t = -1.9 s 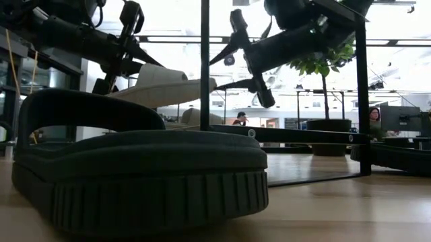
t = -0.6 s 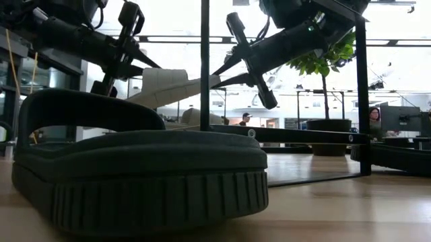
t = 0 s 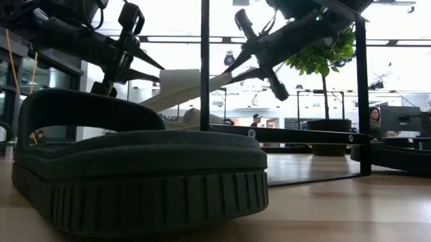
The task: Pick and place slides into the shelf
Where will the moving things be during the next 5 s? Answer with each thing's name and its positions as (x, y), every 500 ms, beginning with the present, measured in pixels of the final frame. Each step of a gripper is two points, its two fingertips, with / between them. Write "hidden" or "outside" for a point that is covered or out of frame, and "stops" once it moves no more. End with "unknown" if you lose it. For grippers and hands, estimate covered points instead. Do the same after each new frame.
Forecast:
beige slide sandal: (177, 93) (192, 97) (208, 102) (215, 106) (210, 111) (209, 113) (205, 115) (199, 118) (198, 120) (196, 120) (190, 121)
robot's left gripper: (162, 68)/(165, 60) (165, 59)/(169, 45) (166, 33)/(167, 20) (164, 29)/(165, 15) stops
robot's right gripper: (222, 79)/(223, 81) (252, 73)/(254, 75) (269, 87)/(270, 89) (266, 98)/(267, 99) (257, 109)/(258, 110) (256, 114)/(257, 115) (248, 112)/(249, 113) (242, 118)/(243, 119) (247, 124)/(247, 125) (247, 124)/(248, 125) (245, 122)/(251, 130)

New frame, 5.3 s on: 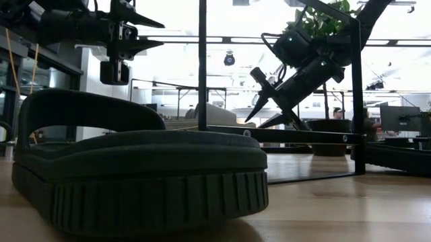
robot's left gripper: (164, 30)/(164, 16) (145, 14)/outside (92, 28)/(95, 9) (63, 48)/(70, 29) (79, 65)/(82, 47) (69, 87)/(72, 67) (88, 91)/(90, 67) (77, 108)/(88, 52) (83, 108)/(94, 58) (85, 113)/(98, 62) (89, 115)/(97, 80)
robot's right gripper: (246, 123)/(253, 131) (247, 116)/(253, 124) (242, 82)/(247, 92) (250, 50)/(253, 61) (254, 50)/(256, 62) (256, 43)/(258, 56) (258, 39)/(260, 53) (259, 40)/(260, 54) (259, 45)/(261, 58) (259, 47)/(261, 60) (261, 48)/(263, 61)

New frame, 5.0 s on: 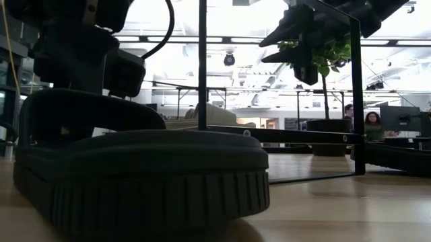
black slide sandal: (138, 168) (130, 174) (94, 171) (96, 146) (97, 120) (116, 86) (147, 45) (175, 42) (189, 67) (203, 86) (212, 99)
robot's left gripper: (89, 115)/(97, 80) (82, 94)/(82, 92) (50, 63)/(51, 61) (31, 52)/(31, 51) (74, 26)/(74, 25) (101, 28)/(101, 28) outside (147, 8)/(147, 8) (173, 24)/(173, 24) (183, 41)/(183, 41) (197, 61)/(197, 61)
robot's right gripper: (261, 48)/(263, 61) (262, 52)/(264, 64) (262, 52)/(265, 64) (263, 53)/(265, 65) (264, 56)/(266, 68) (264, 57)/(267, 68) (264, 57)/(267, 69) (262, 57)/(265, 69) (258, 50)/(260, 62) (255, 42)/(256, 54) (255, 42)/(257, 54)

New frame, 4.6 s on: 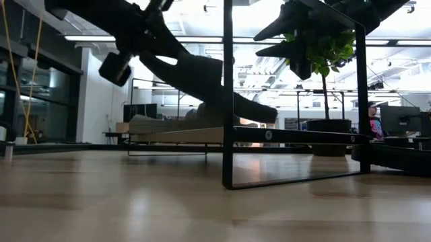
black slide sandal: (205, 89) (214, 102) (205, 116) stops
black metal shelf rack: (253, 98) (253, 98) (242, 99) stops
robot's left gripper: (189, 44)/(189, 44) (197, 65)/(197, 65) (185, 86)/(185, 85) (183, 88)/(184, 87) (179, 95)/(189, 81) (173, 100)/(186, 82) (161, 85)/(172, 71) (136, 85)/(145, 72) (112, 104)/(118, 98) (114, 110)/(120, 105) (111, 118)/(117, 113)
robot's right gripper: (255, 42)/(256, 54) (255, 42)/(257, 54) (255, 42)/(257, 54) (255, 43)/(257, 55) (255, 43)/(257, 55) (255, 43)/(257, 55) (256, 45)/(258, 57) (261, 46)/(263, 58) (274, 37)/(276, 48) stops

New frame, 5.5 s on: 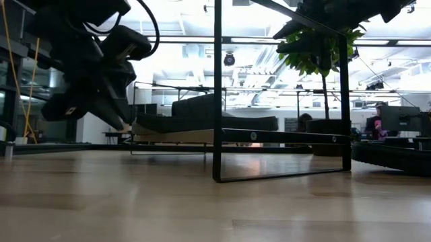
robot's left gripper: (124, 115)/(130, 109) (130, 112)/(136, 107) (134, 110)/(140, 105) (116, 117)/(122, 112) (83, 118)/(88, 112) (92, 118)/(97, 112) (118, 99)/(123, 91) (111, 96)/(116, 87) (108, 95)/(112, 86) (107, 95)/(112, 86) (101, 92)/(106, 83)
robot's right gripper: (274, 41)/(277, 51) (274, 41)/(277, 52) (274, 41)/(277, 52) (274, 42)/(277, 52) (317, 47)/(319, 58) (391, 53)/(397, 66) (388, 45)/(399, 57) (406, 66)/(421, 77) outside outside outside

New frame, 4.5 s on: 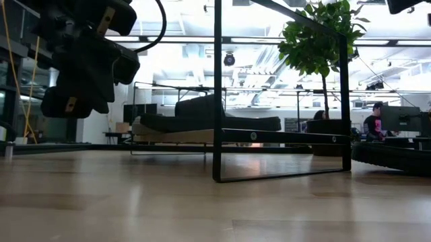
black slide sandal: (405, 157) (405, 157) (405, 157) (410, 157) (415, 156) (422, 154) (426, 147) (423, 132) (420, 117) (413, 105) (392, 86)
robot's left gripper: (107, 95)/(112, 86) (101, 92)/(106, 83) (102, 90)/(107, 82) (101, 82)/(107, 73) (89, 82)/(94, 72) stops

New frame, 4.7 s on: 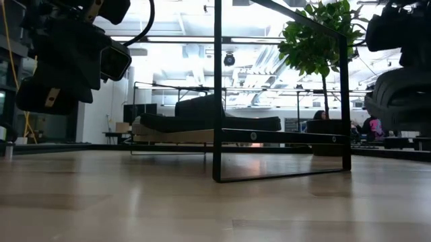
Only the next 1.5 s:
black slide sandal: (409, 101) (381, 75) (353, 50) (325, 24)
robot's right gripper: (430, 73)/(430, 73) (426, 7)/(426, 7) outside outside

